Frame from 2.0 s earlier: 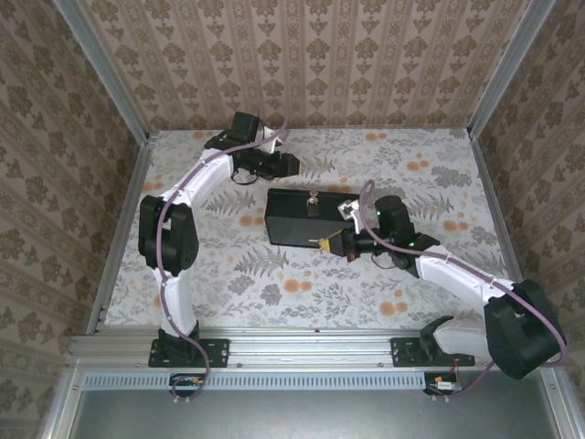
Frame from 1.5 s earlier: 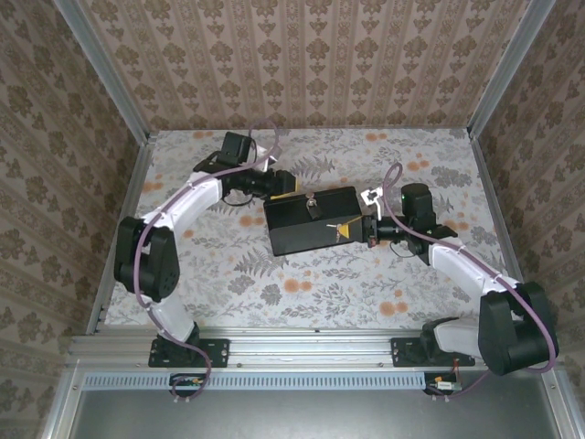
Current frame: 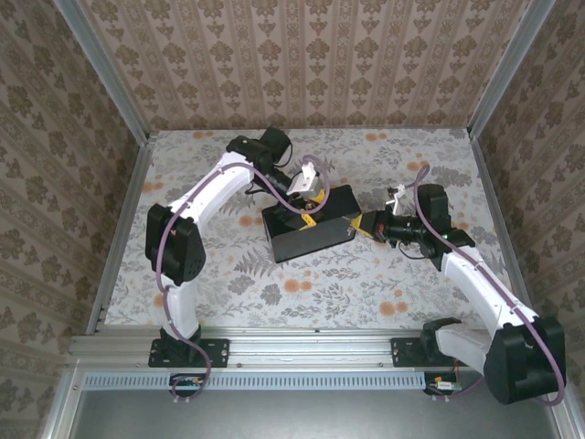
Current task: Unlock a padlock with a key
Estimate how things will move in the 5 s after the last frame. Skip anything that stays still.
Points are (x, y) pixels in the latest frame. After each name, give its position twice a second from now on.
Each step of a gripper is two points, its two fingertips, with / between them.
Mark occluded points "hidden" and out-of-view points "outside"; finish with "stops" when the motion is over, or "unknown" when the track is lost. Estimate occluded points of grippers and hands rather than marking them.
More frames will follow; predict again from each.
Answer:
silver keys on a ring: (350, 225) (345, 229) (339, 233) (337, 231) (339, 231) (341, 231) (342, 230) (343, 229) (342, 221) stops
robot's left gripper: (324, 204)/(316, 225) (323, 206)/(315, 223) (321, 211)/(316, 224) (322, 212)/(316, 228) (328, 211)/(321, 229) (329, 210)/(322, 228) (331, 213)/(325, 226) (331, 213)/(327, 222) stops
robot's right gripper: (353, 223)/(353, 223) (355, 230)/(355, 230) (348, 233)/(348, 233) (341, 230)/(341, 231) (342, 231)/(342, 231) (345, 232)/(345, 232) (346, 234)/(346, 234) (348, 230)/(348, 231) (347, 220)/(347, 220) stops

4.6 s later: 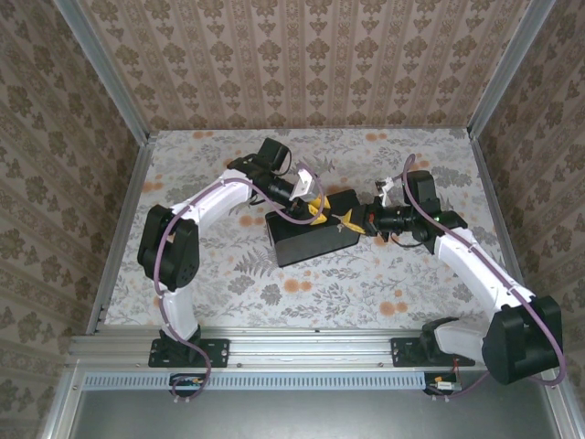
robot's left gripper: (329, 209)/(327, 217) (329, 209)/(327, 217) (330, 209)/(327, 217) (329, 208)/(327, 216) (329, 208)/(327, 216) (329, 209)/(327, 217) (329, 209)/(326, 217) (326, 208)/(324, 216) (325, 210)/(322, 218) (323, 212)/(320, 221) (318, 214)/(314, 222)
robot's right gripper: (344, 220)/(344, 220) (343, 217)/(343, 217) (343, 219)/(343, 220) (342, 219)/(342, 219) (342, 218)/(342, 218) (341, 218)/(341, 218) (339, 219)/(339, 219) (336, 218)/(336, 219) (334, 223)/(334, 223) (334, 224)/(335, 225) (336, 229)/(336, 229)

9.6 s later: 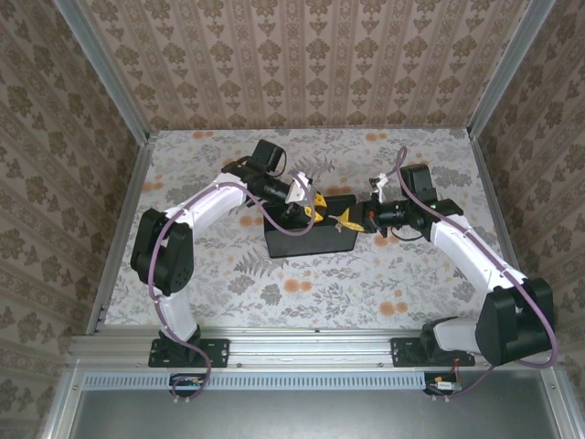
silver keys on a ring: (338, 221) (336, 220) (334, 219) (333, 218) (331, 219) (328, 220) (328, 222) (329, 226) (331, 229) (325, 227) (322, 224)
robot's left gripper: (325, 208)/(323, 216) (325, 207)/(322, 216) (324, 208)/(322, 216) (325, 207)/(322, 215) (324, 208)/(321, 216) (320, 207)/(317, 215) (318, 210)/(314, 218) (322, 204)/(319, 212) (318, 206)/(314, 214) (313, 207)/(308, 215) (317, 211)/(312, 218)
robot's right gripper: (341, 220)/(341, 220) (339, 218)/(339, 218) (337, 216)/(337, 216) (336, 216)/(336, 216) (334, 215)/(335, 215) (330, 217)/(330, 217) (328, 217)/(328, 218) (328, 219)/(328, 219) (332, 228)/(333, 228) (328, 229)/(328, 229) (325, 225)/(325, 225)

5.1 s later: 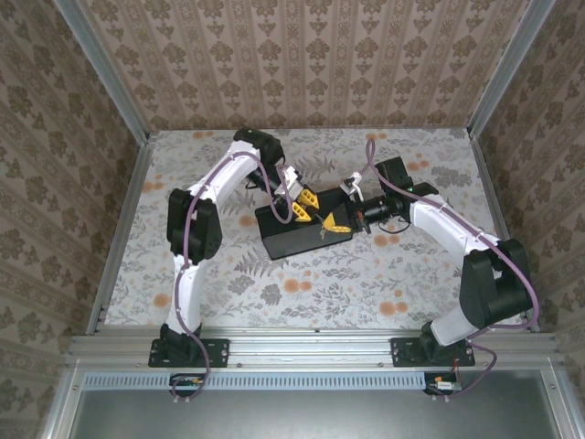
robot's right gripper: (325, 225)/(325, 225) (325, 226)/(325, 226) (326, 228)/(326, 228) (327, 232)/(327, 232) (327, 231)/(327, 232) (325, 231)/(325, 231) (325, 230)/(325, 230) (322, 228)/(322, 228) (315, 222)/(316, 223) (333, 211)/(338, 216) (328, 222)/(337, 212)

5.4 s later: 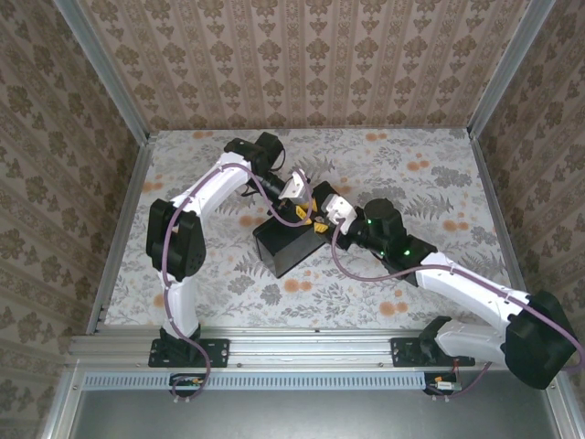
silver keys on a ring: (320, 222) (320, 222) (320, 220) (320, 218) (319, 218) (317, 218) (315, 219) (312, 221) (313, 220) (309, 219) (307, 219)
robot's left gripper: (315, 213)/(311, 221) (315, 213)/(311, 220) (316, 211)/(312, 219) (317, 210)/(314, 218) (317, 205)/(314, 217) (311, 186)/(306, 206) (288, 172)/(295, 188) (262, 178)/(276, 187) (266, 196)/(280, 204) (262, 203)/(275, 208) (250, 205)/(264, 208)
robot's right gripper: (316, 222)/(325, 207) (316, 223)/(322, 212) (319, 218)/(319, 217) (321, 218)/(321, 217) (319, 216)/(319, 216) (320, 216)/(327, 216) (316, 198)/(328, 193) (311, 222)/(324, 211) (308, 213)/(320, 203) (307, 212)/(316, 204) (303, 214)/(315, 201)

